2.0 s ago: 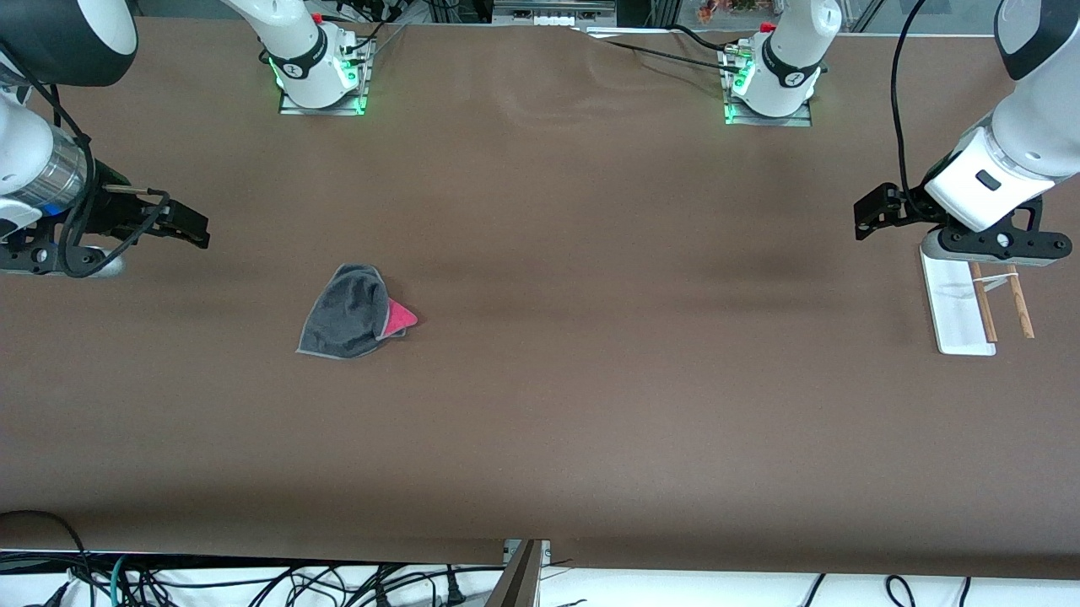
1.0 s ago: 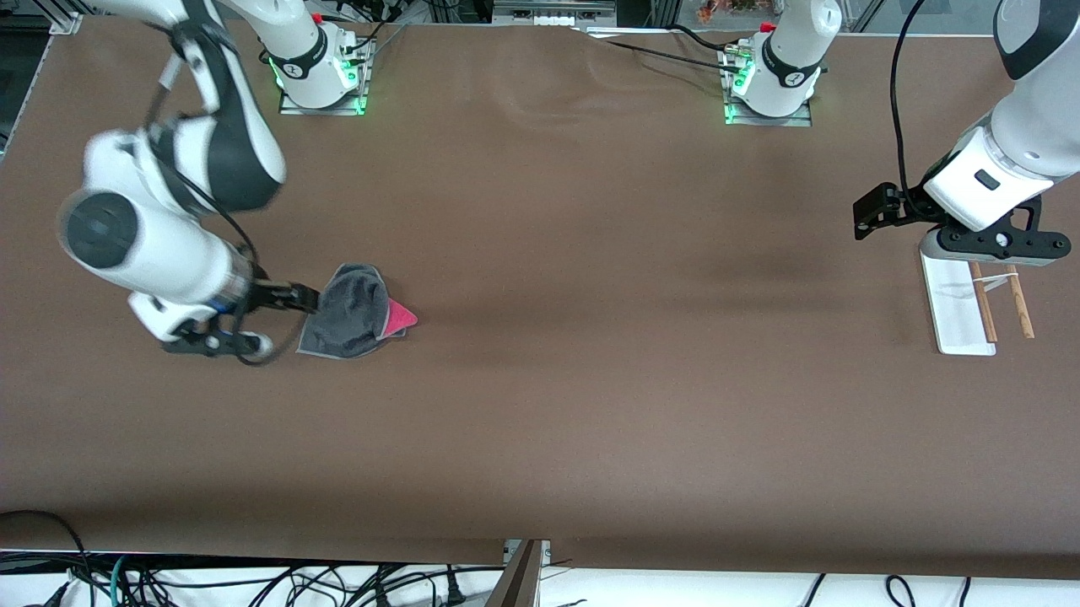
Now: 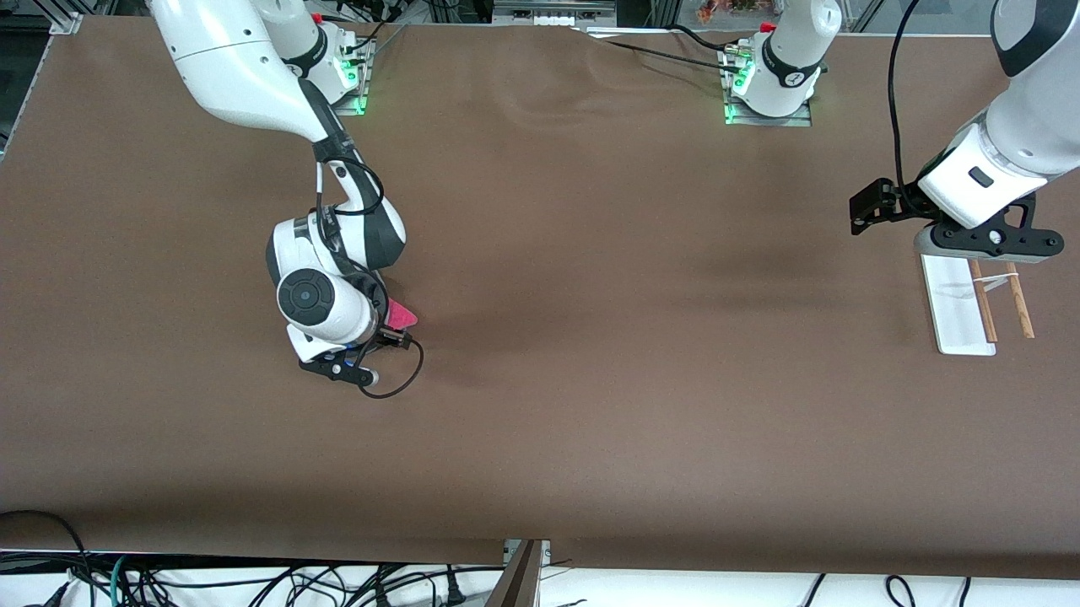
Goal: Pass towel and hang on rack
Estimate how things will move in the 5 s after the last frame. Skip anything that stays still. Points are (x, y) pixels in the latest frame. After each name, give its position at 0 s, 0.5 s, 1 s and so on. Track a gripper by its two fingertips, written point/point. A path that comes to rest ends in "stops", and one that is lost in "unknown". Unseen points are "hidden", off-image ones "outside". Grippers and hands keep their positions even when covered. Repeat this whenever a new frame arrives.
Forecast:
grey and pink towel: (354, 314) (354, 314) (375, 311) (459, 298) (543, 285) (608, 277) (645, 261) (671, 237) (678, 224) stops
robot's left gripper: (855, 228)/(922, 233) (862, 228)/(929, 232) (863, 228)/(930, 232) (864, 227)/(930, 232) (839, 210)/(900, 217) (768, 207)/(818, 226) (730, 235)/(762, 274) (698, 247)/(706, 302) (692, 241)/(691, 299) (715, 214)/(706, 274) (717, 208)/(703, 266)
robot's right gripper: (360, 331)/(397, 342) (370, 331)/(387, 336) (382, 332)/(383, 332) (410, 310)/(411, 311) (513, 267)/(514, 267) (609, 231)/(609, 232) (646, 218)/(646, 220) (699, 185)/(699, 186) (707, 182)/(707, 183) stops

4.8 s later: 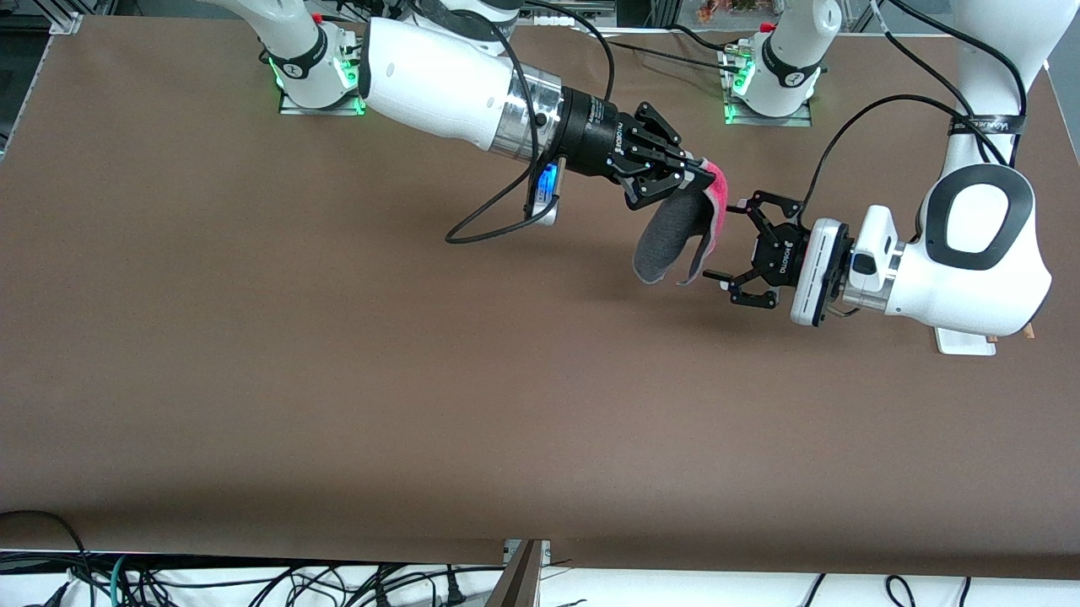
grey and pink towel: (682, 224) (680, 221) (680, 222) (692, 243) (767, 259) (898, 250) (991, 246) (993, 253) (996, 259) stops
robot's left gripper: (718, 209)/(706, 269) (696, 211)/(687, 246) (689, 227)/(688, 228) (702, 230)/(701, 231) (811, 237)/(810, 239) (971, 226)/(972, 227) (1054, 202)/(1055, 204) (1048, 239)/(1048, 240) (1047, 264)/(1049, 267) (1046, 263)/(1065, 294) outside
robot's right gripper: (711, 180)/(711, 181) (711, 179)/(711, 180) (710, 180)/(710, 181) (672, 200)/(671, 242) (537, 223)/(544, 284) (324, 213)/(353, 244) (162, 200)/(215, 209) (116, 202)/(180, 207) (136, 234)/(197, 240) stops

